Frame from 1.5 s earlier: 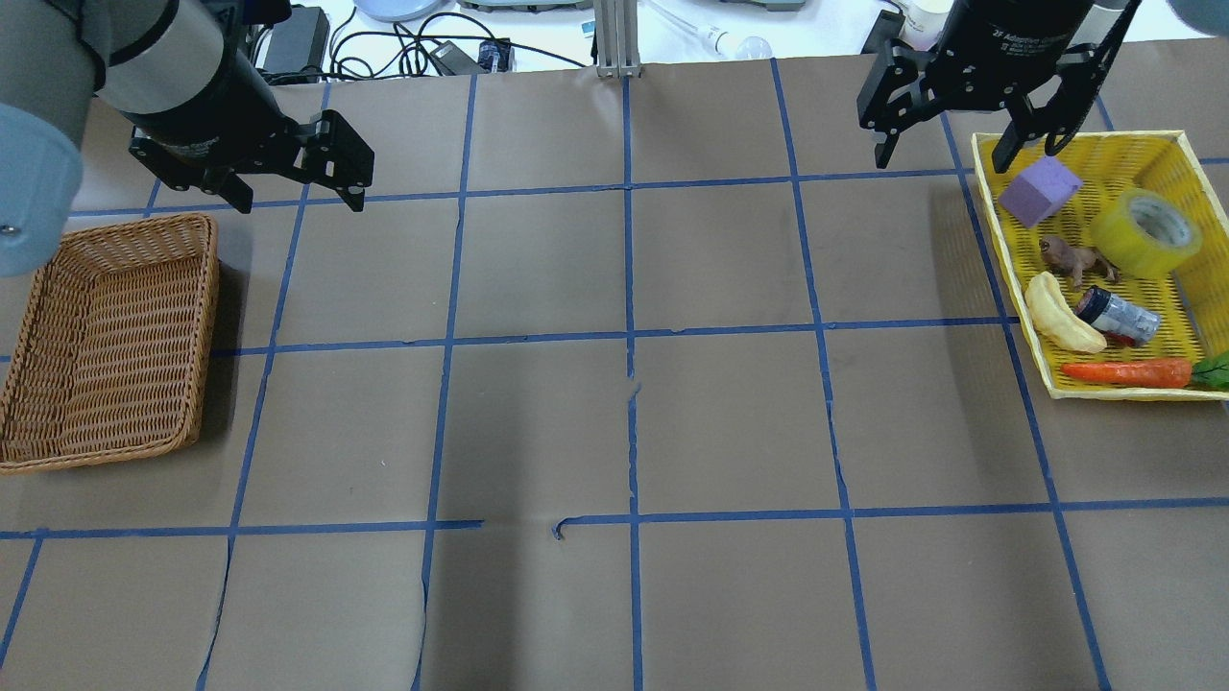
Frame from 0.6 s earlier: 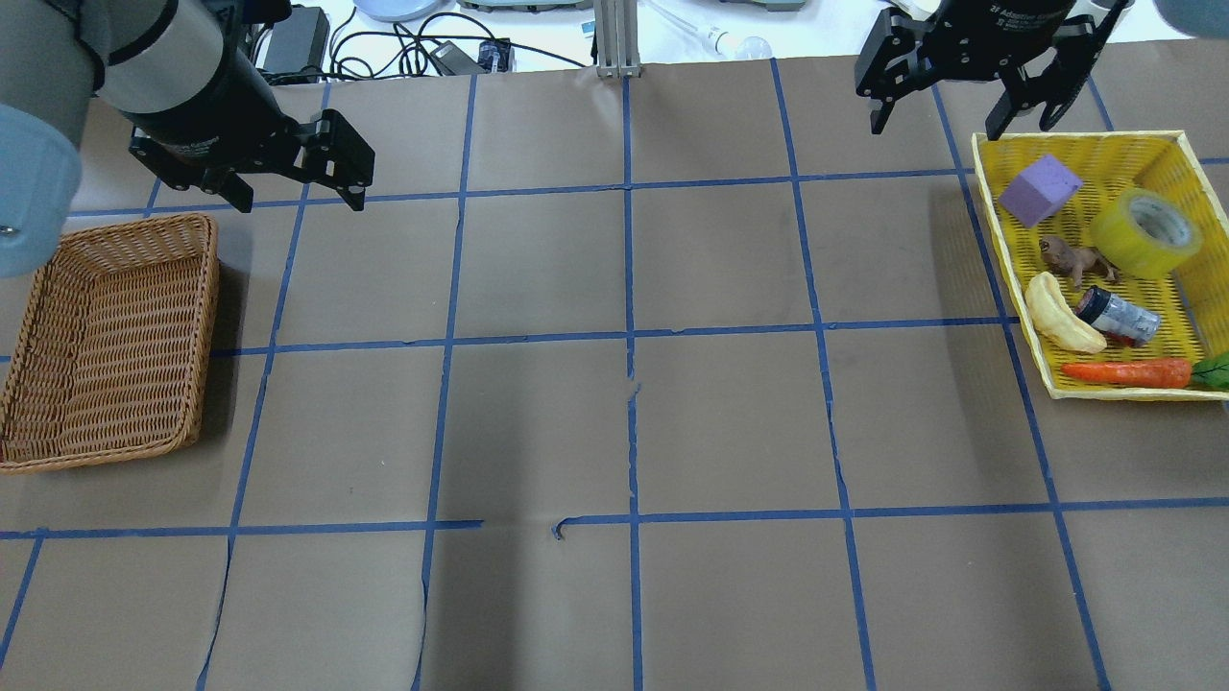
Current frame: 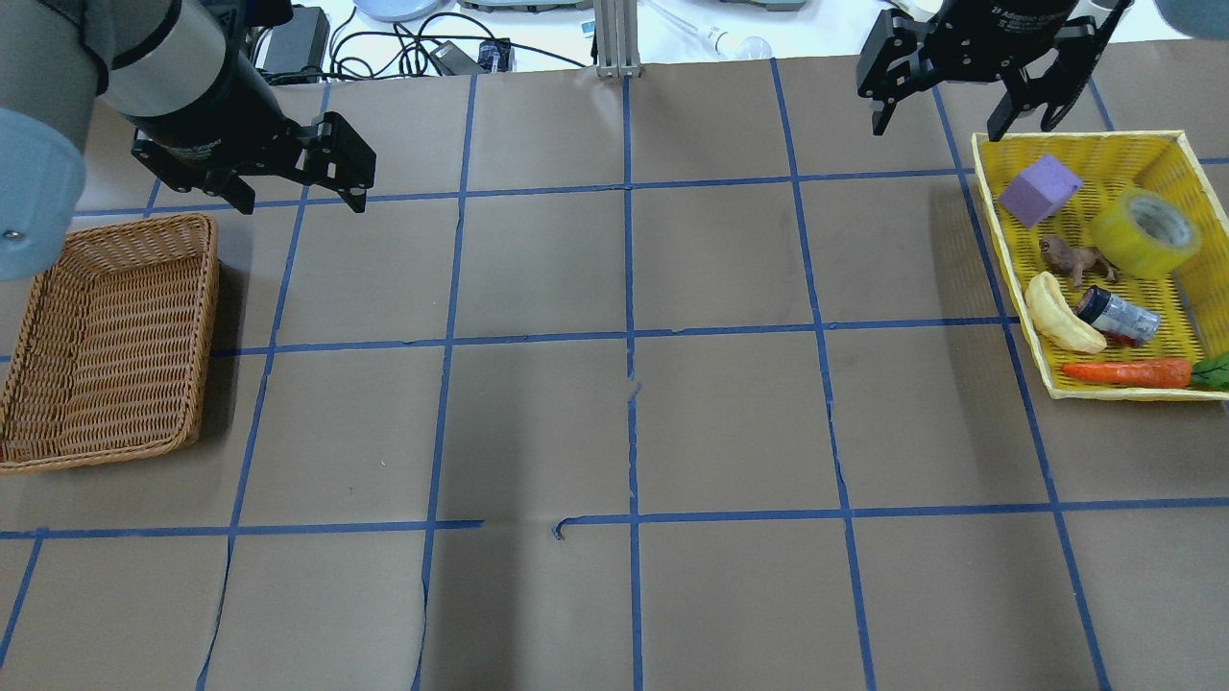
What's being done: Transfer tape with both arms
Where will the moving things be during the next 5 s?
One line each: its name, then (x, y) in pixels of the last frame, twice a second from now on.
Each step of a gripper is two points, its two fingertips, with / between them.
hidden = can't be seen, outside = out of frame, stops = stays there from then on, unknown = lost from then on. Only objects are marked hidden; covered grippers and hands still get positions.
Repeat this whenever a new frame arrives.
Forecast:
yellow tape roll: (1146, 232) (1146, 232) (1146, 232) (1146, 232) (1146, 232) (1146, 232) (1146, 232) (1151, 230) (1151, 207) (1091, 182) (901, 221)
robot's right gripper: (881, 127)/(988, 133) (883, 127)/(989, 133) (883, 127)/(989, 133) (905, 121)/(1011, 121) (1083, 113)/(1180, 102) (1166, 183)/outside (1133, 224)/(1181, 202) (1112, 252)/(1140, 240) (1137, 224)/(1149, 219) (1057, 174)/(1072, 169) (850, 193)/(866, 193)

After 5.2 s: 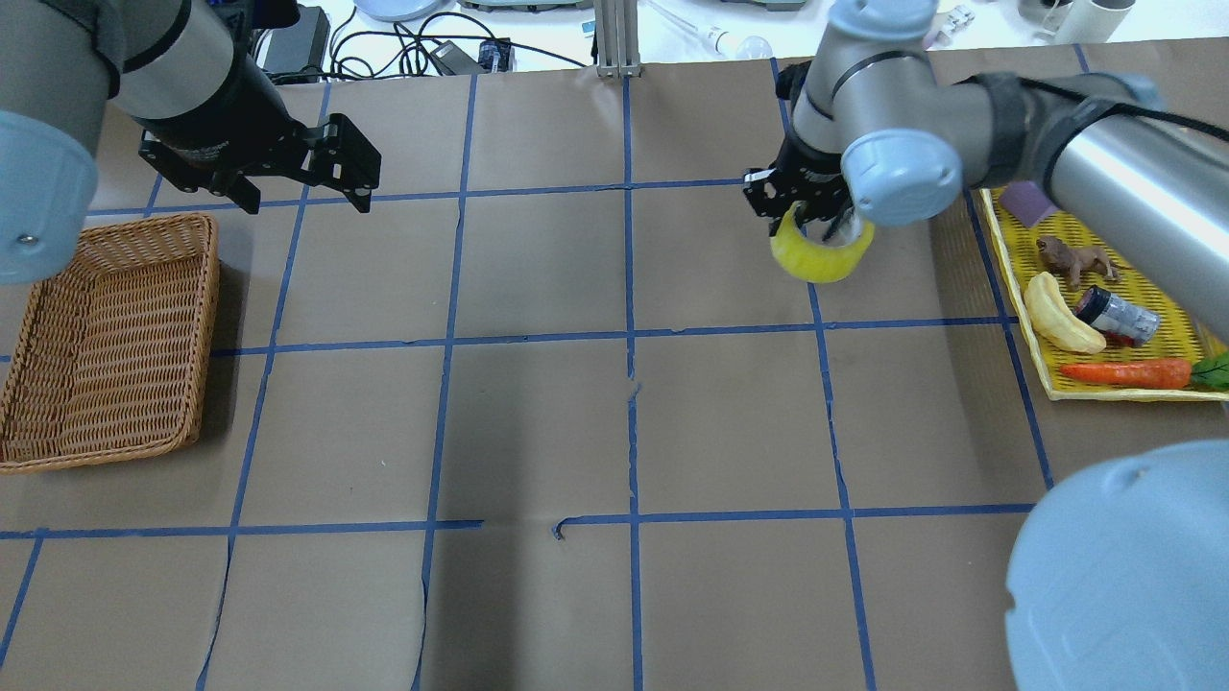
yellow tape roll: (822, 238) (696, 345) (643, 380) (643, 380) (643, 380) (643, 380) (643, 380) (643, 380) (656, 367) (605, 336) (516, 297)
robot's left gripper: (262, 205)/(363, 203) (262, 206)/(363, 203) (263, 206)/(364, 203) (259, 204)/(360, 201) (263, 206)/(363, 203) (397, 228)/(483, 216) (523, 303)/(595, 293) (573, 355)/(637, 348) (607, 368)/(637, 365) (610, 358)/(626, 357) (481, 307)/(498, 305)
robot's right gripper: (774, 231)/(790, 232) (650, 337)/(666, 340) (602, 374)/(619, 376) (580, 365)/(637, 372) (660, 295)/(732, 297) (794, 236)/(874, 232) (842, 195)/(938, 187) (854, 175)/(956, 166) stops

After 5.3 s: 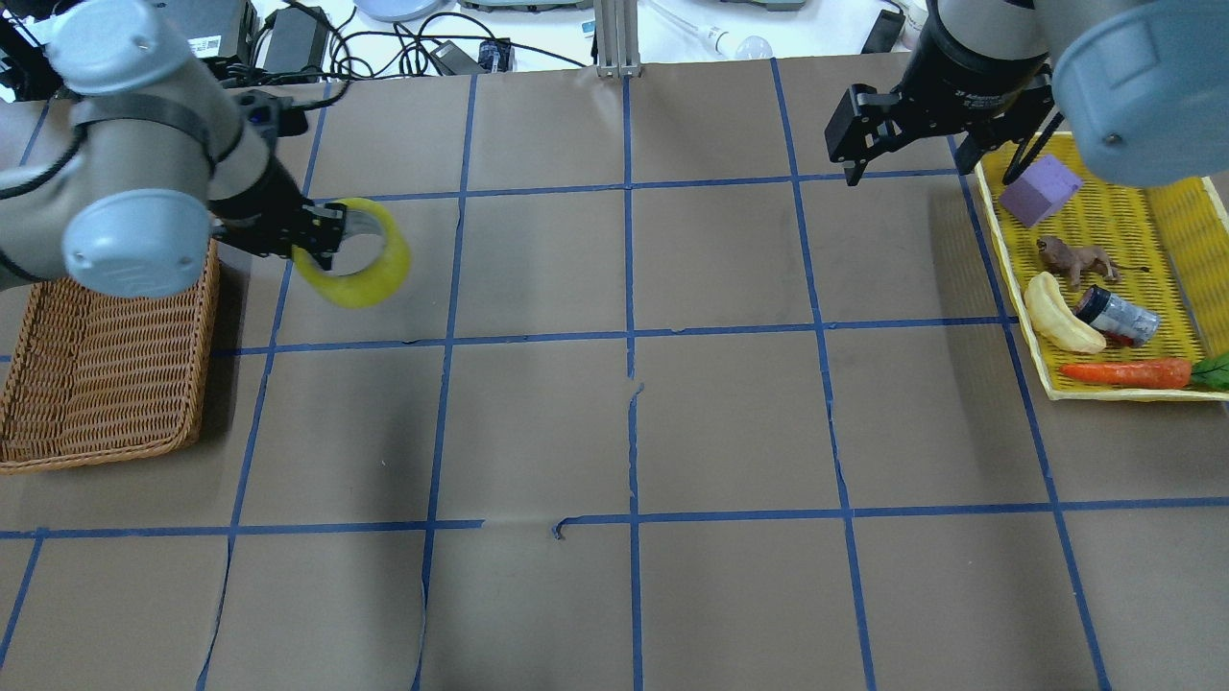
yellow tape roll: (351, 251) (138, 286) (112, 307) (121, 317) (130, 326) stops
robot's left gripper: (311, 264)/(329, 263) (89, 297)/(108, 296) (79, 314)/(96, 313) (77, 312)/(109, 309) (73, 243)/(148, 245) (218, 214)/(302, 203) (275, 211)/(377, 202) (242, 173)/(347, 163) (233, 170)/(339, 163) (243, 173)/(347, 170) (248, 174)/(351, 172)

